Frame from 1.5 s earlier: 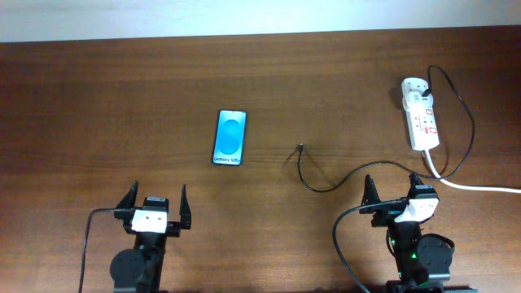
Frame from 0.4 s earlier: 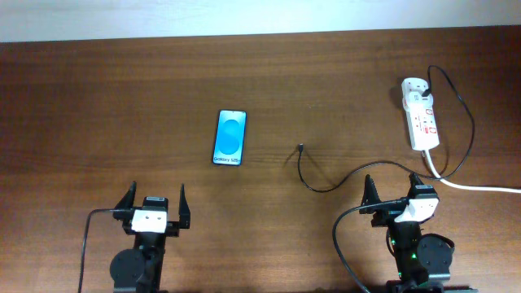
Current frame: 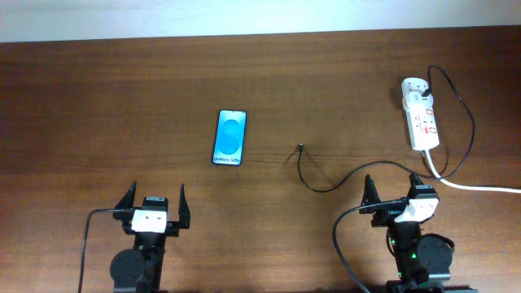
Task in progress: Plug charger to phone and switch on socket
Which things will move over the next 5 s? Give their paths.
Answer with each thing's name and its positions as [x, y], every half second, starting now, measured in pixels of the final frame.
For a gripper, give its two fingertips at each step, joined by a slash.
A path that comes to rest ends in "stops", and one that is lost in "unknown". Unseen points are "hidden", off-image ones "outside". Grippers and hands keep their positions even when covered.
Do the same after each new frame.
blue-screen phone: [230, 138] [230, 138] [230, 138] [230, 138] [230, 138] [230, 138] [230, 138] [231, 138] [231, 131] [230, 124] [221, 108]
robot's left gripper: [135, 185]/[180, 187] [140, 177]/[187, 184] [149, 141]/[195, 155] [150, 104]/[193, 112] [194, 104]/[234, 105] [216, 130]/[251, 131] [213, 137]/[248, 138] [219, 138]/[245, 139] [218, 131]/[244, 132] [216, 124]/[244, 125] [210, 115]/[233, 96]
robot's right gripper: [369, 176]/[410, 175] [370, 174]/[412, 173] [370, 167]/[414, 161] [376, 124]/[422, 123] [364, 120]/[407, 121] [364, 123]/[406, 124] [364, 124]/[406, 125] [364, 124]/[406, 125] [363, 124]/[406, 125] [363, 124]/[405, 125] [339, 109]/[372, 121]

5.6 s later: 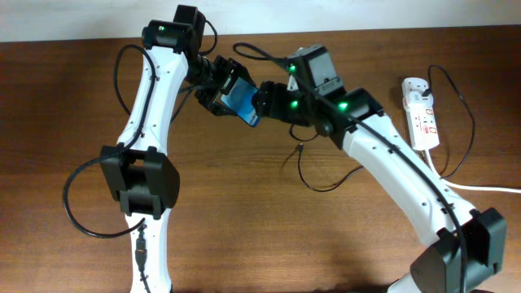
blue-screen phone: [238, 99] [240, 99] [242, 100] [245, 100] [249, 104] [257, 111] [287, 105] [311, 80] [299, 64] [280, 50] [275, 36]
robot's left gripper: [237, 112]/[253, 85] [238, 114]/[254, 87] [255, 111]/[267, 79] [244, 114]/[258, 85] [244, 118]/[257, 89] [244, 118]/[257, 89] [248, 102]/[248, 102] [230, 103]/[259, 87] [263, 78]/[275, 48] [267, 56]/[273, 35] [274, 17]/outside
robot's right gripper: [254, 100]/[282, 107] [272, 85]/[300, 95] [303, 77]/[329, 90] [247, 103]/[272, 105] [249, 103]/[262, 105] [252, 104]/[256, 104] [266, 104]/[267, 104] [319, 76]/[319, 76] [288, 56]/[288, 57] [279, 53]/[280, 53] [286, 37]/[287, 37]

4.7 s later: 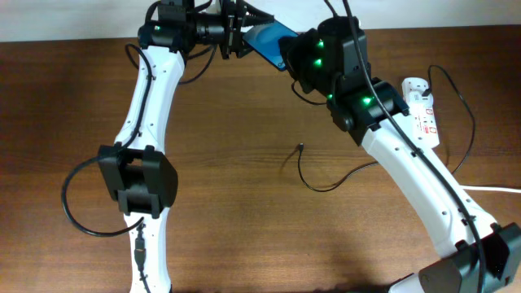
blue-screen phone: [274, 44] [276, 31] [278, 19] [280, 12] [274, 26] [241, 72] [235, 82] [215, 79] [210, 80] stops
robot's left gripper: [269, 36]/[273, 16] [279, 8]/outside outside outside outside [253, 50]/[253, 48] [251, 59]/[252, 57] [218, 55]/[219, 54] [218, 58]/[219, 56] stops
robot's right gripper: [282, 46]/[282, 47] [288, 32]/[288, 33] [286, 21]/[286, 21] [282, 20]/[283, 21] [267, 28]/[277, 49] [321, 92]/[340, 106] [318, 142]/[338, 140] [309, 144]/[321, 148] [295, 148]/[307, 152] [293, 148]/[304, 152] [293, 149]/[301, 152]

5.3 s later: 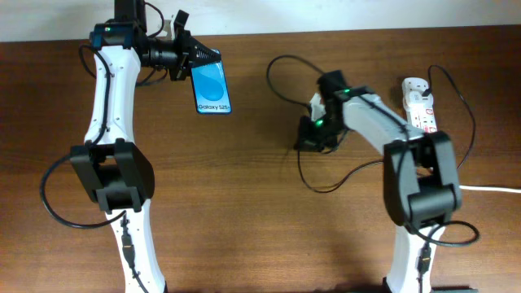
blue-screen phone: [210, 82] [212, 78] [214, 75] [214, 75] [214, 75] [214, 74] [222, 76] [233, 71] [238, 59] [244, 46] [245, 43]
black charger cable: [405, 167] [403, 167] [403, 165] [404, 164] [404, 164] [400, 167] [401, 172] [401, 174] [397, 172] [393, 170] [393, 169]
robot's left gripper: [219, 60]/[219, 58] [227, 50]/[227, 49] [230, 49]/[230, 47] [230, 49]/[230, 47] [230, 49]/[230, 47] [230, 49]/[230, 47] [231, 47]/[231, 46] [267, 50]/[267, 49] [265, 16]/[266, 14] [259, 13]/[259, 12] [259, 14]/[259, 12]
robot's right gripper: [297, 146]/[298, 146] [307, 137]/[307, 137] [298, 148]/[301, 148] [294, 148]/[313, 150] [293, 156]/[300, 157] [292, 138]/[292, 138] [346, 155]/[347, 155] [311, 146]/[311, 146] [301, 160]/[301, 160] [305, 174]/[305, 174] [300, 165]/[311, 163]

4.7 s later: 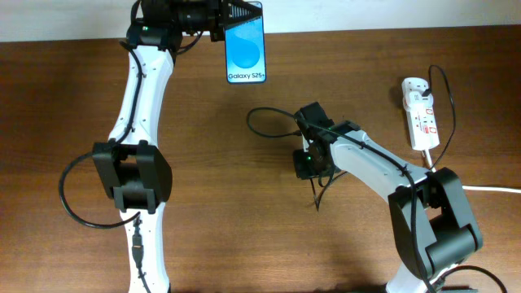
blue-screen phone: [245, 43] [245, 43] [244, 44] [245, 48] [252, 52] [256, 54] [256, 54] [256, 54] [252, 52] [243, 48] [235, 45]
black charger cable: [392, 169] [394, 169] [394, 171] [390, 172] [387, 173] [389, 176] [391, 180] stops
robot's left gripper: [259, 13]/[259, 12] [259, 14]/[259, 12] [259, 15]/[259, 13] [260, 18]/[260, 16] [275, 24]/[276, 23] [275, 24]/[276, 23] [275, 25]/[275, 23] [275, 25]/[275, 23] [273, 24]/[273, 22] [248, 15]/[248, 14] [249, 15]/[249, 14]
robot's right gripper: [303, 172]/[312, 171] [307, 161]/[317, 160] [311, 155]/[311, 155] [315, 134]/[316, 134] [295, 156]/[296, 156] [311, 150]/[311, 150] [309, 139]/[330, 136] [317, 125]/[330, 125] [299, 136]/[308, 141] [290, 145]/[296, 152] [283, 154]/[290, 160]

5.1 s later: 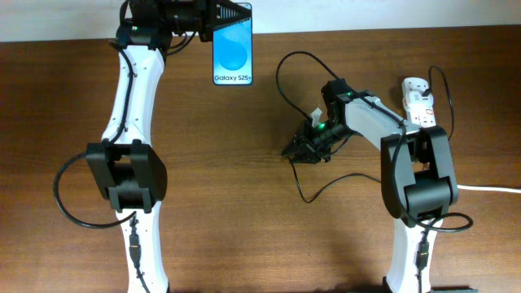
blue-screen phone: [233, 44] [233, 44] [235, 46] [264, 57] [303, 70] [307, 70] [274, 75] [258, 75] [265, 78] [270, 80] [270, 80]
black charger cable: [392, 182] [391, 182] [389, 174] [387, 163] [386, 164] [383, 164] [376, 163] [369, 163] [364, 163] stops
robot's left gripper: [249, 15]/[249, 14] [249, 15]/[249, 14] [249, 16]/[249, 14] [272, 23]/[272, 21] [322, 44]/[323, 42] [320, 42]/[321, 41] [298, 51]/[298, 50] [267, 48]/[268, 47] [283, 55]/[284, 54] stops
robot's right gripper: [283, 154]/[290, 160] [283, 153]/[283, 153] [289, 142]/[289, 142] [341, 147]/[342, 147] [311, 151]/[311, 151] [313, 140]/[313, 140] [302, 138]/[303, 138] [275, 135]/[276, 135] [276, 137]/[276, 137] [274, 136]/[274, 136] [274, 131]/[274, 131]

